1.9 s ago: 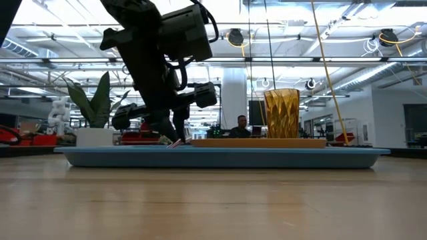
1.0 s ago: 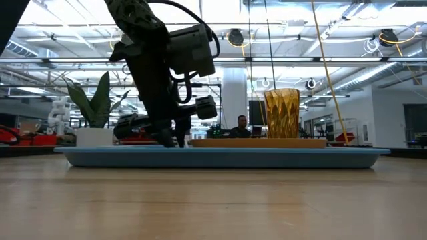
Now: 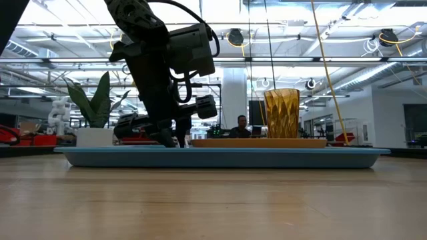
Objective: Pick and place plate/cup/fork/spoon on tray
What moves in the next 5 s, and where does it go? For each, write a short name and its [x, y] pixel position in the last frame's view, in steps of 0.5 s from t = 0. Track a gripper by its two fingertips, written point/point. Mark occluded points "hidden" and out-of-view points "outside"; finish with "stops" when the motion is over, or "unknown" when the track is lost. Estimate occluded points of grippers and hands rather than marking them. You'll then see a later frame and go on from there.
spoon with orange handle: hidden hidden hidden hidden hidden hidden hidden hidden [426, 191] [422, 110] [369, 65]
robot's left gripper: [179, 151]/[184, 150] [179, 151]/[184, 150] [178, 151]/[185, 149] [177, 143]/[189, 140] [182, 73]/[189, 70] [204, 15]/[209, 9] [212, 8]/[217, 0] outside outside outside outside
robot's right gripper: outside outside outside outside outside outside outside outside outside outside [390, 73]/[387, 74]

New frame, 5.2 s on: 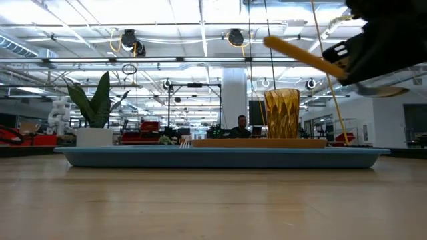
spoon with orange handle: [336, 71] [320, 81] [312, 87] [309, 89] [307, 87] [303, 83] [302, 83] [300, 82] [289, 74] [242, 91] [187, 88]
robot's left gripper: outside outside [297, 56]/[320, 40] [298, 81]/[320, 69] [295, 90]/[317, 79] [291, 94]/[307, 87] [298, 91]/[303, 88] [298, 90]/[302, 88] [293, 81]/[298, 78] [251, 99]/[256, 99] [190, 98]/[195, 100]
robot's right gripper: [350, 78]/[347, 79] [326, 86]/[324, 86] [322, 90]/[321, 91] [321, 93]/[319, 94] [318, 90]/[317, 91] [314, 87]/[313, 88] [312, 87]/[311, 88] [310, 83]/[308, 85] [310, 28]/[301, 38] outside outside

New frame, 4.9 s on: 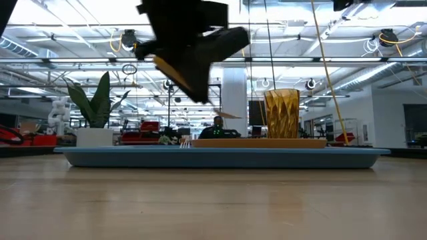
spoon with orange handle: [195, 91] [157, 76] [135, 64] [149, 115] [149, 139] [145, 140] [142, 143] [147, 149] stops
robot's left gripper: [202, 101]/[208, 102] [161, 85]/[166, 88] [142, 73]/[147, 74] [160, 124]/[165, 123] [155, 147]/[160, 146] [151, 147]/[157, 146] [146, 153]/[152, 152] [141, 156]/[153, 155] [136, 138]/[149, 137] [152, 78]/[162, 76] [162, 66]/[169, 66]
robot's right gripper: outside outside outside outside outside outside outside outside outside outside outside/[321, 3]

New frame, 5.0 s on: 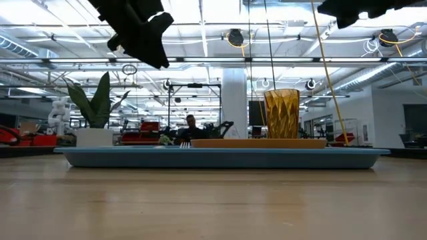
robot's left gripper: [162, 66]/[169, 66] [181, 70]/[182, 69] [165, 75]/[165, 75] [136, 87]/[136, 87] [132, 85]/[132, 85] [130, 83]/[130, 83] [126, 79]/[125, 79] [128, 73]/[128, 73] [123, 53]/[122, 53] [118, 37]/[118, 37] [121, 40]/[121, 40]
robot's right gripper: outside/[321, 3] [325, 20]/[325, 20] [326, 45]/[326, 45] [334, 61]/[334, 61] [342, 57]/[342, 57] [341, 55]/[341, 55] [343, 49]/[343, 49] [347, 51]/[347, 51] [349, 52]/[349, 52] [343, 56]/[343, 56] [336, 64]/[336, 64]

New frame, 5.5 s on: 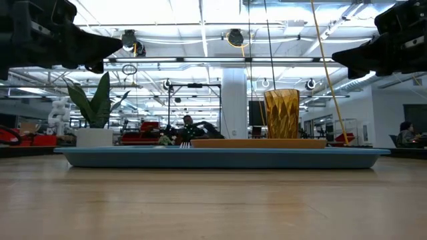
robot's left gripper: [122, 41]/[121, 41] [119, 39]/[119, 38] [117, 36]/[117, 36] [117, 54]/[117, 54] [110, 47]/[110, 47] [101, 36]/[101, 36] [104, 51]/[103, 51] [105, 57]/[104, 57] stops

